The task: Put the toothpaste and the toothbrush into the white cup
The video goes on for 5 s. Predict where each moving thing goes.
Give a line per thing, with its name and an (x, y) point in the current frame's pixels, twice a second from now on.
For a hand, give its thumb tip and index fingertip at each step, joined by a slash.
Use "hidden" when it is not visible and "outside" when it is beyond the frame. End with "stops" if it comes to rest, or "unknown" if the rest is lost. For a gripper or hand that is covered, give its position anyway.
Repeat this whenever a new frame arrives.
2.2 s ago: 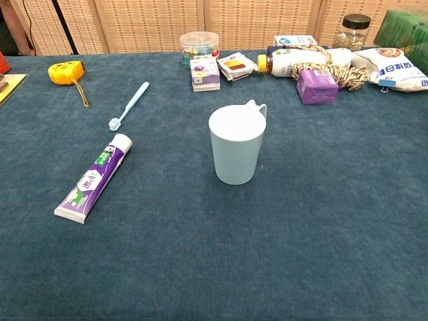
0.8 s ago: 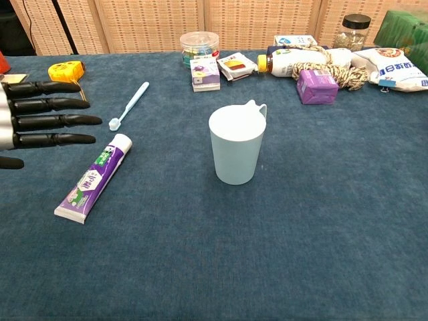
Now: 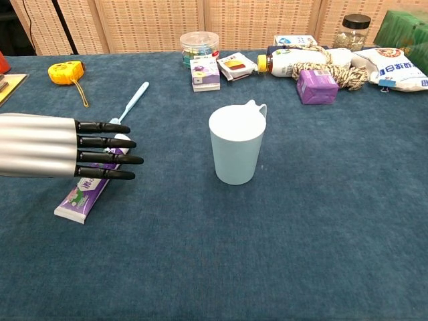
purple toothpaste tube: (94, 179) (98, 179) (93, 151) (69, 58) (110, 6) (181, 22) (237, 51) (242, 82) (241, 97) (239, 116) (243, 121)
five-fingered robot hand: (64, 171)/(134, 176) (83, 183)/(137, 190) (81, 160)/(114, 158) (68, 74)/(94, 55) outside outside (241, 52)/(255, 36) (247, 88)/(259, 72) (246, 103)/(257, 88) (242, 114)/(250, 65) (211, 76)/(217, 22)

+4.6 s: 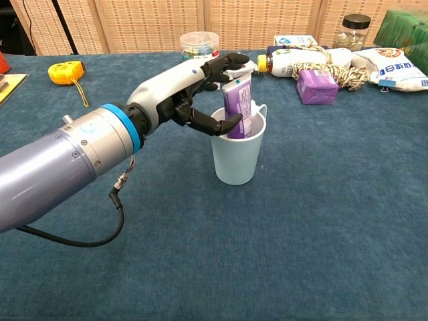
purple toothpaste tube: (238, 120) (245, 121) stops
light blue toothbrush: hidden (130, 106) (130, 106) (130, 106) (130, 106) (130, 106) (130, 106) (133, 107) (139, 105) stops
five-fingered robot hand: (241, 116)/(248, 59) (204, 66)/(210, 13) (106, 52)/(128, 2) (47, 78)/(83, 44) (64, 102)/(99, 68) (93, 120)/(125, 82) (110, 123)/(142, 86) (127, 123)/(156, 86) (160, 116)/(187, 77) (122, 90)/(140, 68) (112, 100)/(128, 72)

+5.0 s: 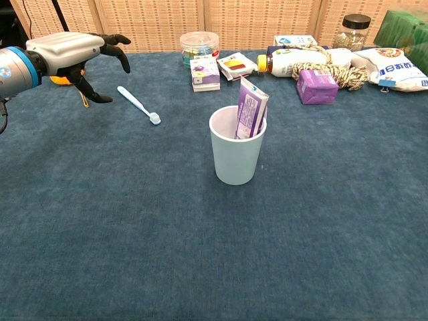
light blue toothbrush: (139, 105) (139, 105) (139, 105) (139, 105) (139, 105) (139, 105) (140, 100) (152, 84) (164, 48) (180, 46) (200, 47)
five-fingered robot hand: (112, 100)/(128, 72) (124, 103)/(138, 80) (134, 106)/(145, 88) (136, 111)/(146, 96) (138, 112)/(145, 102) (140, 112)/(144, 106) (143, 105)/(145, 100) (155, 88)/(156, 81) (165, 56)/(167, 51) (181, 51)/(184, 47) (200, 49)/(204, 45)

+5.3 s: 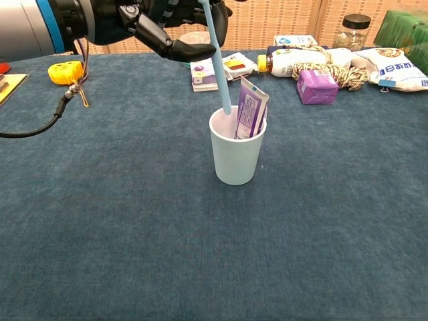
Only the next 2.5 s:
light blue toothbrush: (216, 51) (239, 74) (245, 110) (248, 126) (254, 133) (253, 133)
five-fingered robot hand: (215, 49)/(219, 45) (240, 81)/(243, 75) (241, 91)/(256, 73) (198, 51)/(222, 34) (138, 10)/(157, 0) outside

